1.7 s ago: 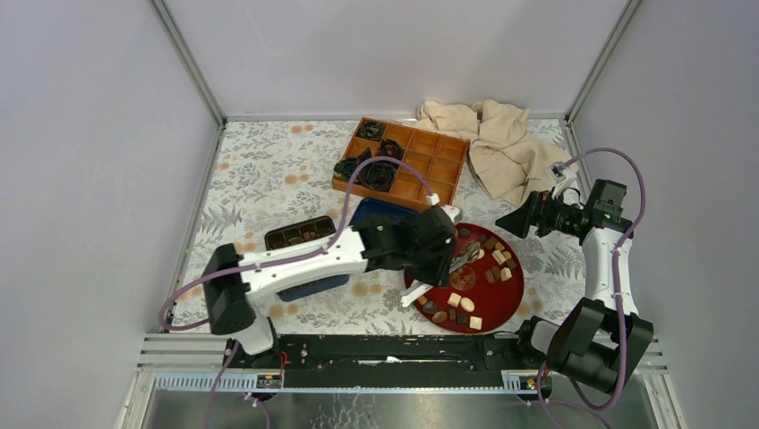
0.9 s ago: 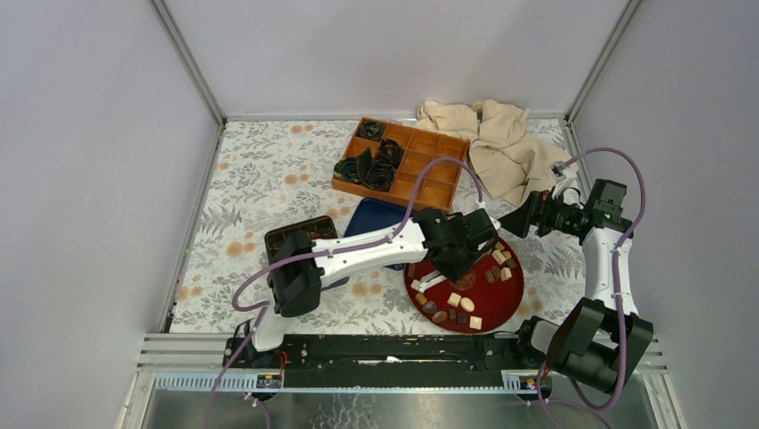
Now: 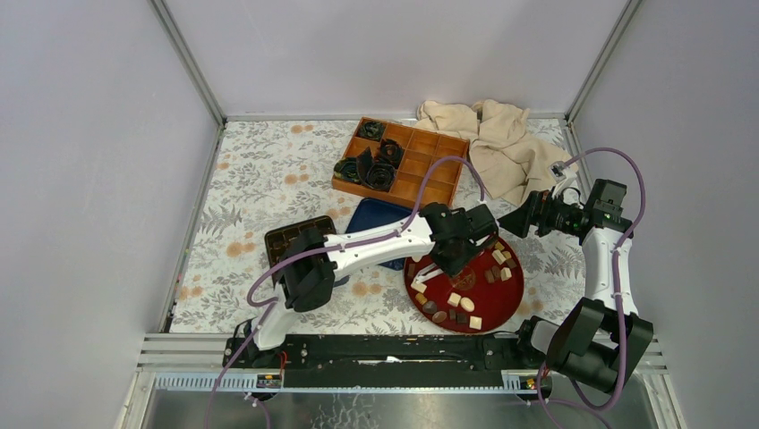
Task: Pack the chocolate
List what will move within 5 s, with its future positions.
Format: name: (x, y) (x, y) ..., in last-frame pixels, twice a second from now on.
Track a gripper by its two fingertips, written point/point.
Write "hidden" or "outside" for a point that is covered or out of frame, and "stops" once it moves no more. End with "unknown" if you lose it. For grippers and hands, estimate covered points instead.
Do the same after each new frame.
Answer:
metal tongs with white handle: (452, 261) (449, 260) (447, 260) (436, 262) (395, 268) (346, 275) (318, 282) (294, 282) (289, 285) stops
white oval chocolate: hidden hidden hidden hidden (451, 245) hidden hidden hidden hidden (295, 254) (294, 255)
robot's left gripper: (437, 260)/(447, 271) (437, 258)/(448, 269) (439, 260)/(446, 267) (433, 259)/(442, 266) (387, 272)/(398, 276) (338, 279)/(351, 281) (315, 285)/(327, 284) (287, 283)/(299, 280) (280, 293)/(292, 290) stops

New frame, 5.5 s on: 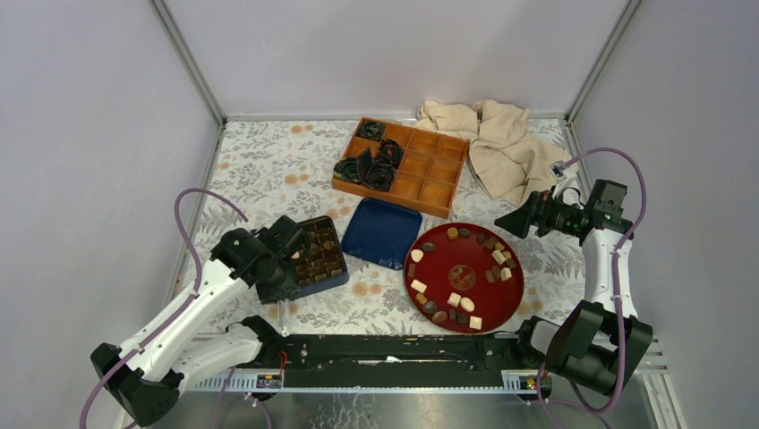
robot's left gripper: (280, 299)/(291, 296) (280, 300)/(292, 297) (281, 301)/(293, 298) (282, 286)/(294, 283) (280, 284)/(292, 281) (276, 293)/(288, 290) (276, 293)/(288, 290) stops
robot's right gripper: (494, 221)/(511, 215) (494, 221)/(511, 215) (494, 221)/(510, 216) (434, 253)/(442, 234) (345, 249)/(358, 229) (330, 244)/(346, 231) stops

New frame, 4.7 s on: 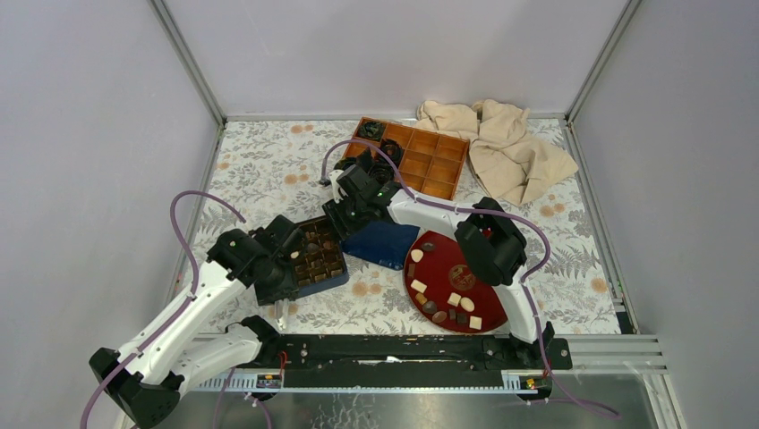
metal tongs with white handle: (288, 292) (293, 282) (298, 273) (304, 263) (343, 264) (401, 280) (438, 290) (456, 290) (462, 289) stops
robot's left gripper: (277, 301)/(293, 296) (283, 289)/(292, 287) (286, 279)/(295, 277) (307, 266)/(315, 265) (335, 264)/(342, 263) (394, 287)/(401, 289) (434, 298)/(443, 303) (451, 292)/(463, 299) (452, 289)/(466, 296) stops
robot's right gripper: (333, 238)/(346, 230) (333, 239)/(347, 228) (330, 234)/(347, 220) (378, 217)/(389, 203) (417, 232)/(421, 228) (465, 198)/(473, 193) (492, 213)/(502, 209) stops

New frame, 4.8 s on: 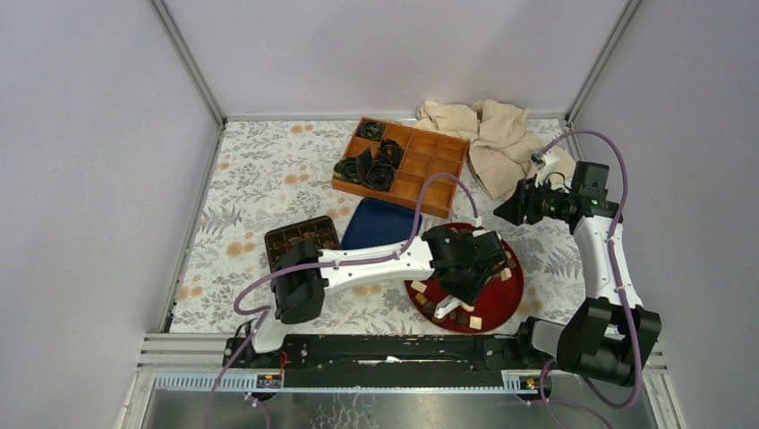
metal tongs with white handle: (466, 290) (467, 293) (467, 292) (454, 290) (407, 283) (354, 284) (325, 290) (319, 288) (317, 287) (324, 287) (377, 286)
robot's left gripper: (455, 293)/(469, 300) (454, 295)/(469, 303) (455, 293)/(468, 300) (444, 289)/(457, 296) (400, 282)/(414, 287) (341, 286)/(356, 288) (316, 297)/(331, 298) (313, 293)/(328, 293) (311, 295)/(328, 297) (314, 293)/(330, 294) (367, 290)/(381, 293)

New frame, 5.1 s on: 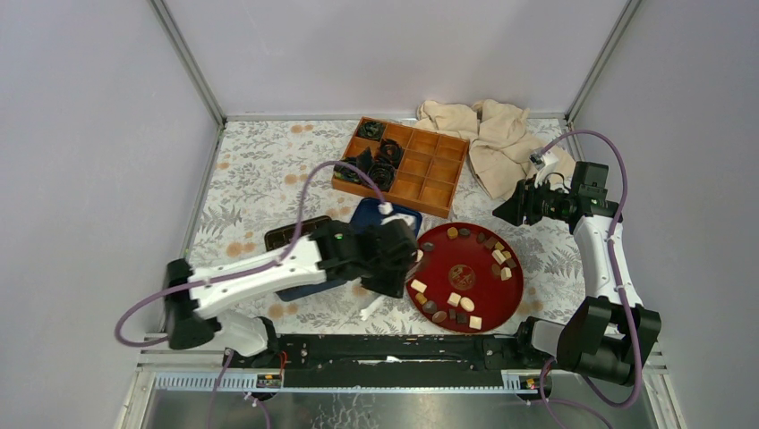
metal tongs with white handle: (391, 286) (434, 284) (472, 281) (471, 283) (470, 288) (467, 288) (465, 289) (462, 289) (457, 284) (433, 283) (372, 290)
robot's left gripper: (387, 289)/(401, 293) (436, 287)/(449, 293) (458, 285)/(472, 294) (455, 286)/(468, 295) (458, 286)/(472, 296) (456, 284)/(467, 292) (446, 283)/(459, 292) (447, 284)/(457, 291) (444, 282)/(454, 289) (428, 283)/(438, 290) (367, 282)/(379, 286)

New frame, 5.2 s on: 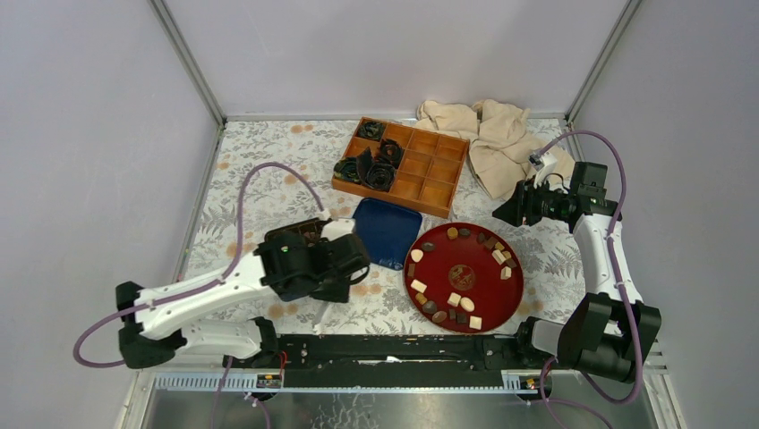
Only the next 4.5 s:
metal tongs with white handle: (339, 295) (310, 303) (304, 303) (304, 303) (304, 302) (310, 299) (317, 296) (352, 286) (403, 296) (429, 310)
robot's left gripper: (334, 292)/(346, 294) (307, 306)/(319, 306) (302, 306)/(315, 306) (302, 307)/(314, 307) (301, 307)/(315, 307) (302, 304)/(318, 304) (308, 296)/(323, 296) (346, 288)/(360, 289) (406, 302)/(419, 308) (423, 314)/(436, 321)

